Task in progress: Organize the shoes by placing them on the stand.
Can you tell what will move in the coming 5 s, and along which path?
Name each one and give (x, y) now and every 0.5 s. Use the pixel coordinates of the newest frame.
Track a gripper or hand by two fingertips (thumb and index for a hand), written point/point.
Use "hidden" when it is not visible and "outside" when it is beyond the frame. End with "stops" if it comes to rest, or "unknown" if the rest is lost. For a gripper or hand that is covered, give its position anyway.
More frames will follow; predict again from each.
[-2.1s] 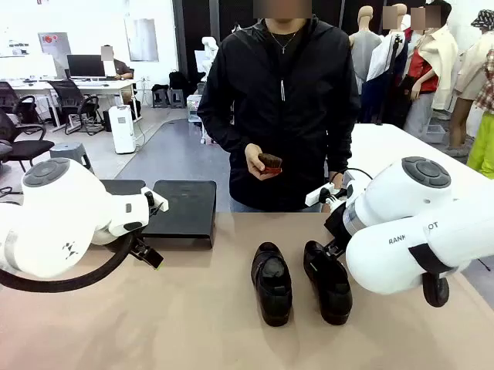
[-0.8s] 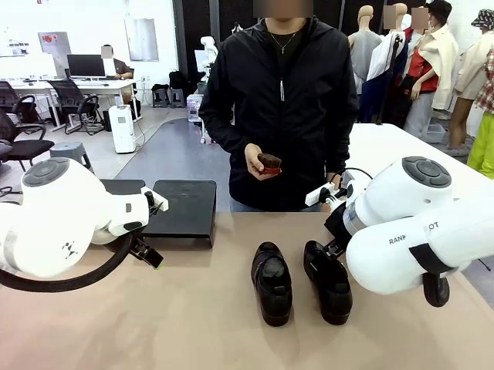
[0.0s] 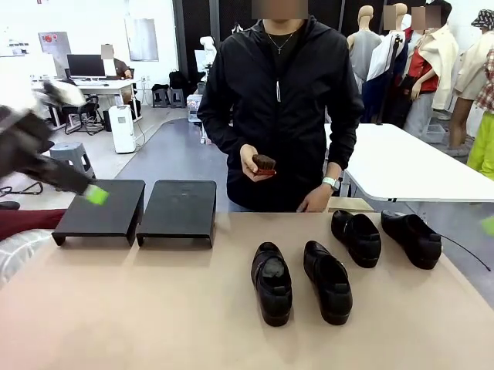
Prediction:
black leather shoe with stuffing: (272, 284) (272, 284) (272, 284) (273, 279) (273, 242) (266, 197) (262, 179) (264, 175) (267, 171) (270, 170) (273, 168)
red-brown shoe brush: (263, 165) (254, 168) (245, 171) (241, 172) (240, 170) (235, 164) (237, 157) (247, 152) (256, 146) (259, 144) (260, 143)
hand on the left: (256, 170)/(272, 175) (246, 172)/(258, 179) (236, 175)/(245, 183) (232, 176)/(239, 185) (232, 174)/(239, 183) (227, 167)/(237, 175) (231, 159)/(242, 163) (242, 151)/(254, 151) (254, 143)/(266, 140) (257, 140)/(269, 137) (259, 139)/(271, 137)
hand on the right: (298, 210)/(304, 220) (290, 235)/(300, 252) (282, 259)/(296, 285) (284, 273)/(296, 300) (287, 233)/(296, 261) (277, 184)/(283, 213) (274, 168)/(277, 195) (277, 162)/(280, 190) (280, 156)/(283, 184) (284, 155)/(287, 183) (288, 154)/(290, 183)
robot's left gripper: (100, 199)/(72, 187) (74, 195)/(46, 181) (74, 195)/(46, 181) (65, 196)/(37, 181) (65, 197)/(36, 183) (74, 197)/(45, 182) stops
robot's right gripper: outside/(481, 228) outside outside outside/(463, 213) (434, 196)/(404, 193) outside outside (415, 199)/(384, 195) (394, 202)/(363, 201) (400, 212)/(368, 210) (393, 223)/(363, 220)

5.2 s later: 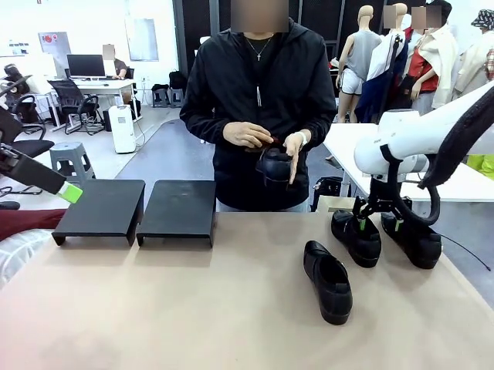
black leather shoe with stuffing: (274, 168) (273, 167) (272, 166) (271, 165) (268, 166) (265, 168) (266, 192) (269, 232) (273, 273) (273, 281) (273, 281)
black leather shoe: (357, 238) (358, 238) (359, 238) (360, 238) (383, 227) (405, 216) (431, 216) (458, 223) (485, 229) (437, 222) (369, 212)
red-brown shoe brush: (261, 143) (259, 141) (258, 140) (256, 138) (253, 132) (250, 126) (251, 127) (255, 133) (259, 139) stops
hand on the left: (259, 138)/(272, 136) (258, 137)/(270, 134) (256, 135)/(268, 132) (254, 134)/(266, 130) (251, 127)/(262, 131) (248, 120)/(258, 132) (248, 120)/(258, 135) (252, 126)/(259, 138) (256, 131)/(261, 141) (256, 134)/(262, 143) (256, 136)/(263, 145)
hand on the right: (289, 154)/(291, 183) (288, 152)/(290, 181) (287, 150)/(288, 179) (286, 148)/(287, 177) (282, 150)/(284, 179) (279, 152)/(280, 181) (280, 181)/(282, 209) (284, 227)/(288, 255) (288, 274)/(294, 301) (285, 246)/(288, 263) (281, 200)/(278, 203)
robot's right gripper: (395, 229)/(365, 227) (393, 229)/(364, 228) (385, 233)/(371, 233) (379, 232)/(378, 232) (417, 205)/(416, 205) (439, 212)/(438, 211) (415, 215)/(414, 215) (476, 217)/(475, 216) outside outside (413, 210)/(412, 210)

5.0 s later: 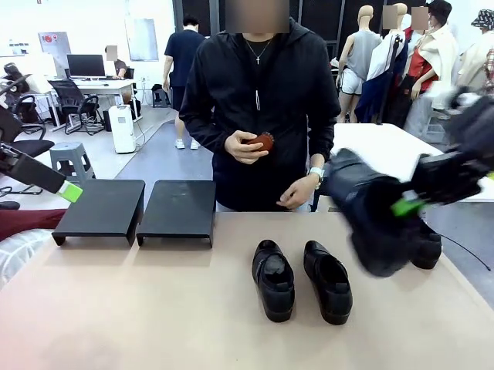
black leather shoe: (328, 282) (328, 282) (328, 282) (328, 282) (328, 282) (328, 278) hidden hidden hidden (279, 171) (279, 170)
black leather shoe: (369, 212) (270, 266) (208, 300) (205, 305) (205, 313) stops
red-brown shoe brush: (259, 143) (256, 141) (256, 141) (261, 143) (269, 146) (269, 148) hidden (257, 142) (253, 140) (248, 139) (248, 137)
hand on the left: (256, 136)/(263, 145) (254, 135)/(261, 143) (254, 134)/(261, 142) (258, 135)/(265, 143) (266, 138)/(272, 147) (267, 139)/(271, 150) (260, 138)/(265, 147) (256, 136)/(263, 144) (251, 133)/(258, 141) (245, 131)/(252, 140) (245, 130)/(252, 137)
hand on the right: (281, 200)/(278, 203) outside outside (305, 195)/(308, 208) (333, 247)/(339, 262) (346, 277)/(356, 300) outside outside outside (290, 156)/(292, 181) (290, 154)/(292, 180)
robot's right gripper: (413, 210)/(412, 210) (255, 279)/(253, 279) (219, 299)/(217, 299) (219, 307)/(217, 307) (220, 305)/(200, 303) (255, 281)/(214, 283) (265, 260)/(223, 271) (262, 308)/(221, 335) (280, 315)/(241, 347) (341, 267)/(300, 277) outside/(476, 177)

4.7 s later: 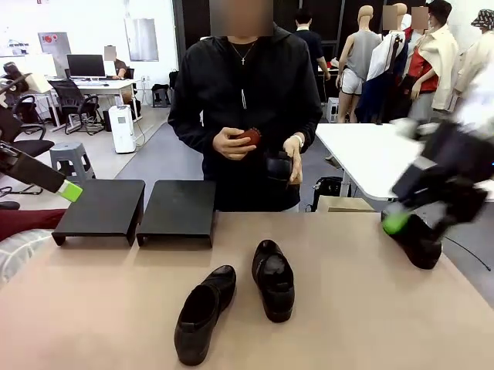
black leather shoe: (279, 171) (279, 169) (280, 167) (286, 167) (293, 168) (296, 169) (301, 166) stops
red-brown shoe brush: (246, 139) (249, 136) (254, 134) (267, 139) (281, 143) (286, 142) (289, 141) (288, 141) (287, 143) (289, 142) (291, 139)
hand on the left: (244, 131)/(251, 140) (246, 128)/(253, 136) (251, 127)/(258, 134) (265, 132)/(275, 135) (279, 137)/(292, 136) (286, 136)/(299, 136) (286, 135)/(299, 135) (285, 135)/(297, 134) (284, 137)/(296, 137) (286, 137)/(298, 137) (286, 134)/(298, 133)
hand on the right: (290, 156)/(292, 181) (291, 153)/(293, 179) (292, 151)/(294, 178) (299, 152)/(300, 179) (306, 153)/(306, 180) (310, 153)/(310, 181) (316, 151)/(319, 179) (316, 151)/(322, 182) stops
robot's left gripper: (73, 194)/(45, 180) (73, 194)/(45, 180) (73, 194)/(45, 180) (73, 194)/(45, 180) (76, 195)/(48, 180) (210, 266)/(183, 239) (236, 280)/(207, 253) (240, 315)/(211, 292) (234, 335)/(204, 314) (231, 333)/(208, 319) (221, 329)/(215, 326)
robot's right gripper: (421, 242)/(380, 233) outside outside stops

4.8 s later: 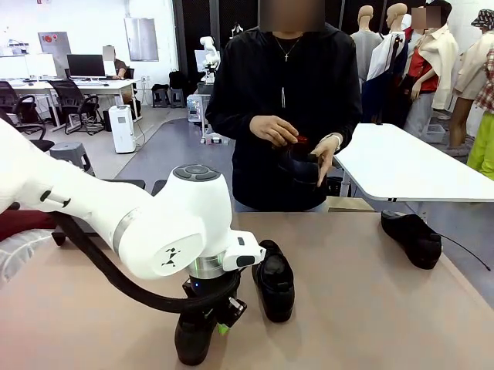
black leather shoe: (299, 168) (303, 166) (306, 165) (305, 166) (306, 166) (309, 163) stops
black leather shoe: (205, 314) (208, 314) (176, 300) (90, 245) (97, 240) (129, 188) (151, 190) (157, 197) (160, 200) stops
hand on the right: (313, 155)/(319, 186) (317, 150)/(323, 180) (320, 150)/(326, 178) (318, 152)/(325, 181) (319, 152)/(326, 180) (321, 148)/(329, 177) (320, 145)/(327, 172) stops
robot's left gripper: (225, 332)/(212, 323) (218, 326)/(217, 325) (187, 307)/(185, 307) (104, 254)/(102, 253) (111, 257)/(109, 257) (134, 180)/(133, 180) (159, 187)/(158, 187) (168, 199)/(167, 199) (167, 198)/(165, 198) (178, 197)/(160, 192) (188, 198)/(155, 189)

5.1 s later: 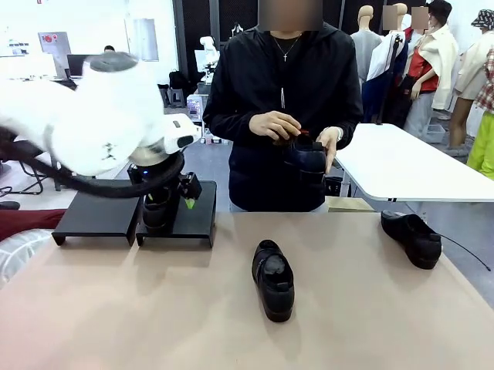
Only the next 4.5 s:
robot's left gripper: (190, 205)/(156, 196) (122, 204)/(95, 211) (41, 165)/(24, 199) (53, 165)/(33, 196) stops
robot's right gripper: outside outside outside outside outside outside/(473, 160) (421, 199)/(388, 181) (423, 201)/(391, 185) (421, 217)/(390, 207) (417, 226)/(387, 218)

